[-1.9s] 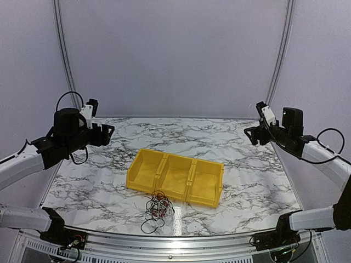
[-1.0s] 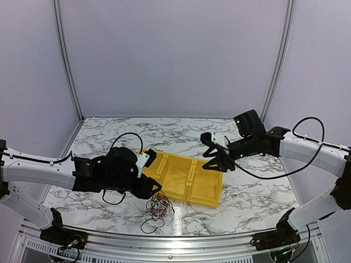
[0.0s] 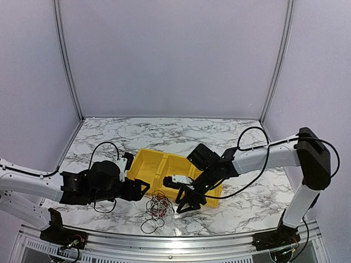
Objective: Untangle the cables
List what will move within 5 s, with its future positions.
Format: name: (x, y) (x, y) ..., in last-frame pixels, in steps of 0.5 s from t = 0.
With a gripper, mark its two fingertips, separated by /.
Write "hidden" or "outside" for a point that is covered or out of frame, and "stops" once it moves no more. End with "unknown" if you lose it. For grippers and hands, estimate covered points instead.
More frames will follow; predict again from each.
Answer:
yellow three-compartment bin: (175, 177) (175, 177) (175, 177) (175, 177) (175, 177) (175, 177) (175, 177) (175, 177) (175, 176) (175, 168) (175, 163)
black cable: (155, 215) (155, 215) (155, 214) (158, 208) (166, 189) (169, 139) (185, 107) (205, 107) (219, 109) (217, 119) (216, 128)
robot's left gripper: (134, 183)/(149, 187) (134, 183)/(149, 186) (138, 189)/(151, 193) (157, 191)/(168, 196) (167, 195)/(172, 196) (170, 196)/(171, 196) (170, 196)/(170, 196) (166, 181)/(174, 182) (131, 151)/(144, 150) (132, 163)/(137, 164) (132, 162)/(134, 162)
robot's right gripper: (178, 212)/(177, 203) (170, 209)/(171, 204) (172, 204)/(172, 204) (171, 199)/(171, 199) (173, 190)/(173, 190) (177, 129)/(177, 129) (192, 87)/(192, 87) (213, 88)/(213, 88) (226, 94)/(226, 94) (225, 104)/(225, 104) (225, 107)/(225, 107)

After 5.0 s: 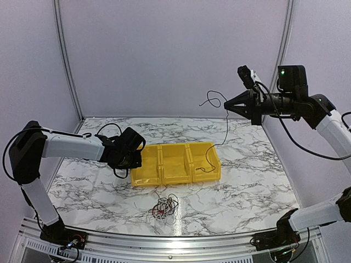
black cable: (216, 129) (210, 136) (204, 149) (198, 154) (204, 156) (204, 159) (203, 159) (203, 161) stops
robot's left gripper: (132, 162)/(134, 162) (133, 162)/(135, 162) (134, 162)/(136, 161) (135, 161)/(137, 161) (135, 161)/(137, 161) (135, 161)/(137, 161) (135, 161)/(137, 161) (133, 161)/(138, 161) (125, 148)/(137, 147) (146, 179)/(154, 182) (147, 200)/(155, 200)
robot's right gripper: (225, 106)/(225, 106) (215, 118)/(215, 118) (209, 139)/(209, 139) (203, 152)/(203, 152) (211, 145)/(211, 145) (210, 154)/(210, 154) (208, 158)/(208, 158) (204, 161)/(205, 160) (211, 141)/(215, 134) (204, 154)/(204, 150) (196, 176)/(196, 171)

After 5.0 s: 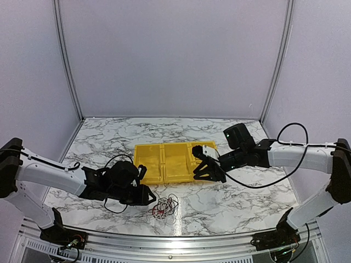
black cable: (167, 204) (167, 204) (167, 204) (167, 204) (167, 204) (167, 204) (166, 203) (167, 202) (169, 199) (172, 193) (171, 163)
red cable: (162, 209) (162, 209) (162, 209) (162, 209) (162, 209) (162, 209) (161, 209) (161, 209) (160, 209) (158, 209) (153, 211)
white cable: (163, 211) (163, 211) (163, 211) (163, 211) (163, 211) (163, 211) (163, 211) (162, 211) (161, 210) (159, 210) (154, 210)
robot's left gripper: (148, 200)/(155, 199) (152, 199)/(159, 198) (147, 202)/(154, 202) (145, 199)/(152, 199) (145, 200)/(151, 199) (145, 201)/(151, 201) (146, 202)/(152, 202) (154, 203)/(162, 206) (165, 198)/(173, 201) (163, 196)/(163, 196) (153, 201)/(153, 201)
robot's right gripper: (194, 178)/(194, 173) (180, 209)/(178, 201) (174, 208)/(173, 201) (173, 210)/(172, 204) (171, 209)/(171, 205) (171, 210)/(171, 207) (171, 208)/(171, 208) (173, 202)/(173, 202) (177, 199)/(177, 199) (179, 184)/(179, 184) (186, 143)/(186, 143)

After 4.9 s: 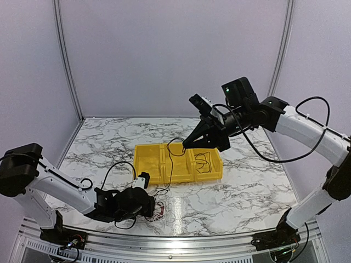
black cable: (171, 165) (178, 148) (234, 71) (218, 108) (198, 134) (199, 146) (200, 146) (203, 137) (210, 121) (216, 111) (209, 137)
red cable: (154, 211) (145, 211) stops
white cable: (155, 210) (148, 209) stops
robot's left gripper: (155, 201)/(155, 201) (144, 202)/(144, 202) (144, 202)/(144, 202) (139, 184)/(150, 186) (158, 159)/(174, 165) (176, 154)/(190, 160) (193, 152)/(204, 159) (211, 160)/(214, 162) (206, 173)/(209, 175) (197, 180)/(200, 182) (180, 151)/(189, 154)
robot's right gripper: (184, 146)/(184, 146) (197, 127)/(197, 127) (235, 74)/(235, 74) (226, 100)/(226, 100) (211, 121)/(211, 121) (206, 129)/(206, 129) (206, 131)/(206, 131) (207, 118)/(207, 118) (228, 73)/(228, 73) (227, 79)/(227, 79) (216, 116)/(216, 116)

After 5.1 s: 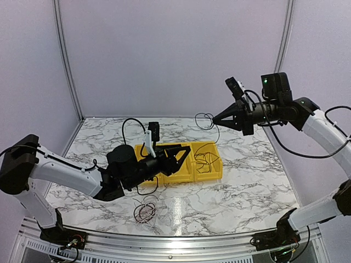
black cable: (207, 141) (205, 151) (205, 155) (203, 156) (203, 156) (209, 156) (214, 131) (216, 129) (220, 141) (217, 144) (214, 139)
robot's left gripper: (181, 147)/(190, 149) (193, 139)/(198, 136) (197, 137)/(197, 137) (194, 138)/(195, 138) (194, 137)/(194, 137) (161, 116)/(161, 116) (169, 134)/(170, 134) (165, 139)/(166, 139) (164, 142)/(166, 141) stops
robot's right gripper: (213, 121)/(213, 121) (210, 132)/(210, 132) (213, 142)/(213, 135) (215, 153)/(218, 138) (207, 154)/(207, 154) (218, 146)/(218, 145) (223, 99)/(223, 99) (223, 95)/(223, 95) (235, 113)/(235, 113) (229, 126)/(229, 125) (223, 116)/(223, 116)

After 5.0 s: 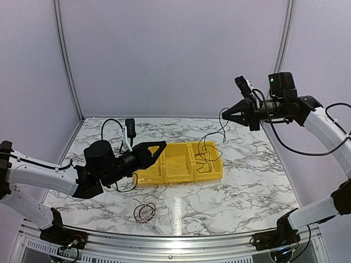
black cable: (214, 139) (209, 148) (207, 157) (205, 160) stops
robot's left gripper: (163, 144)/(165, 144) (159, 148)/(161, 147) (156, 149)/(159, 148) (156, 153)/(159, 152) (142, 167)/(148, 167) (147, 186)/(155, 188) (138, 196)/(148, 198) (122, 197)/(138, 197) (113, 194)/(130, 191) (116, 192)/(134, 190) (119, 190)/(136, 190)
robot's right gripper: (223, 116)/(223, 116) (217, 129)/(217, 129) (210, 148)/(210, 148) (205, 156)/(205, 155) (205, 156)/(209, 149) (207, 146)/(210, 138) (182, 200)/(181, 191) (175, 213)/(173, 202) (172, 213)/(170, 203) (170, 222)/(168, 213) (170, 216)/(170, 216)

